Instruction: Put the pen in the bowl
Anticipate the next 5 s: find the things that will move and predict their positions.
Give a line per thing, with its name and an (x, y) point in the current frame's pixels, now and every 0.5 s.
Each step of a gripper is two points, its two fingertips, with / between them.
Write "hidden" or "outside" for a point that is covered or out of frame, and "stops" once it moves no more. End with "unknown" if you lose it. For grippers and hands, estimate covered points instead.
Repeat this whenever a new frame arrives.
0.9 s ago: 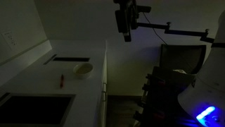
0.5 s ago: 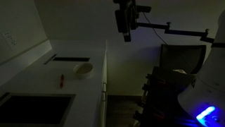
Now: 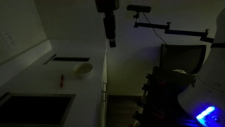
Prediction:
gripper: (113, 37)/(113, 46) (86, 51)/(90, 60) (72, 60)/(82, 67) (71, 61)/(85, 66) (72, 64)/(87, 66) (63, 68)/(80, 67) (55, 77)/(71, 73) (50, 85)/(66, 81) (53, 86)/(64, 83) (57, 85)/(61, 84) (56, 81)/(59, 81)

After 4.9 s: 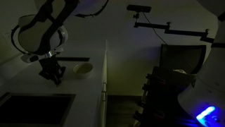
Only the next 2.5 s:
red pen: (59, 80) (65, 72) (72, 64) (80, 63) (83, 65) (84, 69)
gripper: (57, 83)/(60, 83) (56, 72)/(59, 72) (71, 67)/(74, 67) (81, 66)/(84, 65) (82, 66)/(85, 66) (78, 66)/(87, 66)

